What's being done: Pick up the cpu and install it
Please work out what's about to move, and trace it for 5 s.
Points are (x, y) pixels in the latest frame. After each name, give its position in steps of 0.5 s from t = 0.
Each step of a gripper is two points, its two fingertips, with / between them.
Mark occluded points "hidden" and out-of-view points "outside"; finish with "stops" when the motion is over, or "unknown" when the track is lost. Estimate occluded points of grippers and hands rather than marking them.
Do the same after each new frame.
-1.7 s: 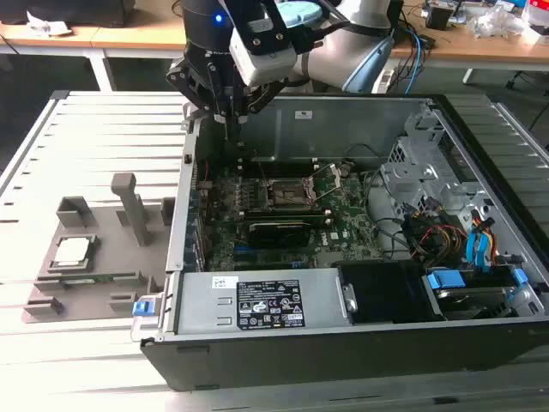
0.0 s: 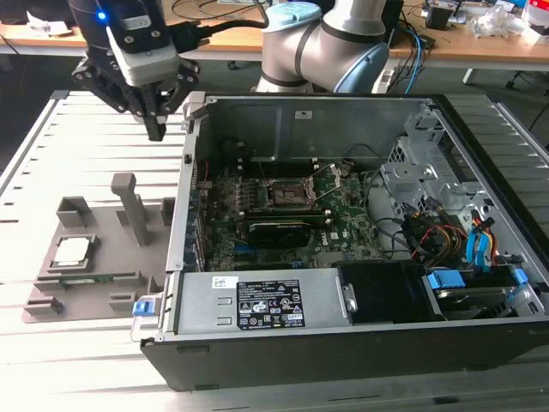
gripper: (171, 153)/(171, 153) (151, 153)/(151, 153) (139, 154)/(139, 154) (119, 154)/(119, 154) (97, 155)/(97, 155) (81, 163)/(81, 163) (75, 172)/(74, 172) (68, 184)/(67, 184) (63, 190)/(62, 190) (59, 192)/(59, 192) (58, 191)/(57, 191)

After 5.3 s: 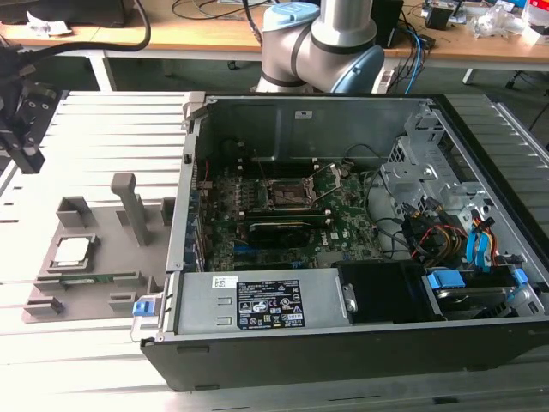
gripper: (57, 188)/(57, 188) (52, 186)/(52, 186) (52, 186)/(52, 186) (52, 186)/(52, 186) (56, 186)/(49, 187) (71, 183)/(31, 187) (75, 182)/(24, 186) (74, 188)/(23, 192) (74, 193)/(25, 197) (77, 197)/(28, 201) (80, 202)/(32, 206)

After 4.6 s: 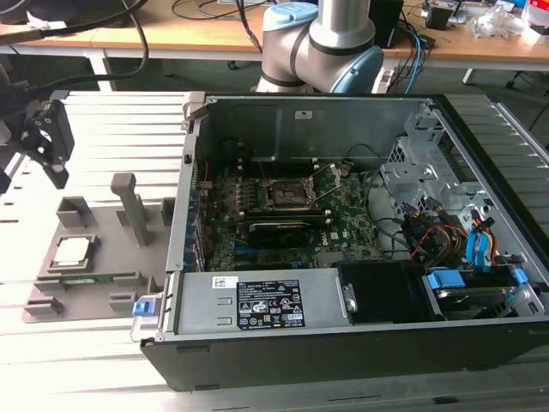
gripper: (77, 198)/(29, 202) (80, 203)/(32, 207) (82, 207)/(35, 211) (81, 210)/(34, 214) (82, 213)/(35, 218) (82, 218)/(36, 223) (85, 226)/(41, 231) (89, 230)/(46, 234) (92, 237)/(51, 241) (94, 243)/(54, 247) (96, 249)/(57, 253)

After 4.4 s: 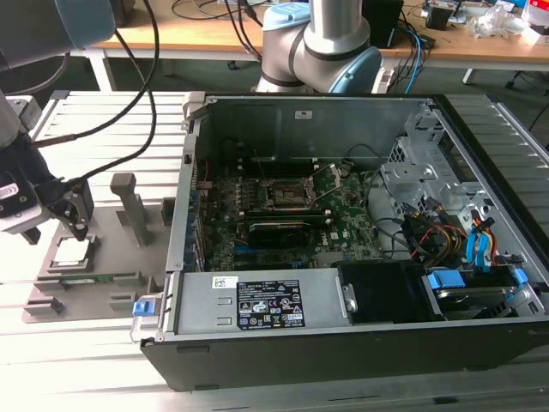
gripper: (94, 243)/(53, 246) (96, 248)/(56, 252) (95, 250)/(56, 253) (97, 252)/(58, 255) (99, 252)/(61, 256) (100, 254)/(63, 258) (103, 257)/(66, 260) (104, 257)/(67, 260) (104, 256)/(68, 260) (101, 257)/(72, 260) (101, 257)/(72, 260)

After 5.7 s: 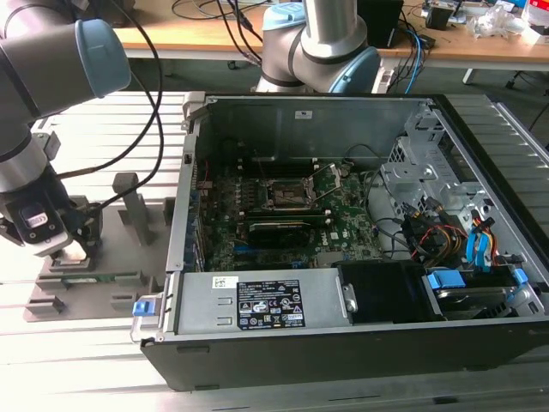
square silver CPU: (73, 251) (70, 248) (68, 245) (61, 236) (53, 225) (47, 217) (41, 208) (34, 198) (28, 188) (21, 178) (15, 167)
gripper: (101, 257)/(72, 260) (99, 254)/(70, 257) (97, 252)/(68, 255) (96, 250)/(66, 252) (87, 236)/(56, 239) (84, 231)/(52, 234) (80, 224)/(46, 227) (73, 215)/(39, 217) (69, 207)/(33, 210) (63, 198)/(26, 201) (57, 188)/(18, 191)

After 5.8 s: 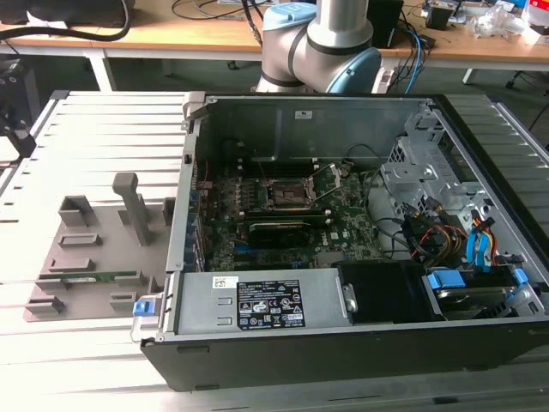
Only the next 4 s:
square silver CPU: (4, 150) (13, 151) (31, 151) (53, 150) (80, 151) (106, 151) (132, 151) (154, 152) (175, 150)
gripper: (47, 173)/(6, 175) (49, 173)/(9, 175) (66, 172)/(26, 174) (89, 171)/(50, 174) (105, 171)/(66, 173) (125, 170)/(86, 173) (155, 169)/(117, 172) (179, 170)/(142, 172) (198, 168)/(162, 169)

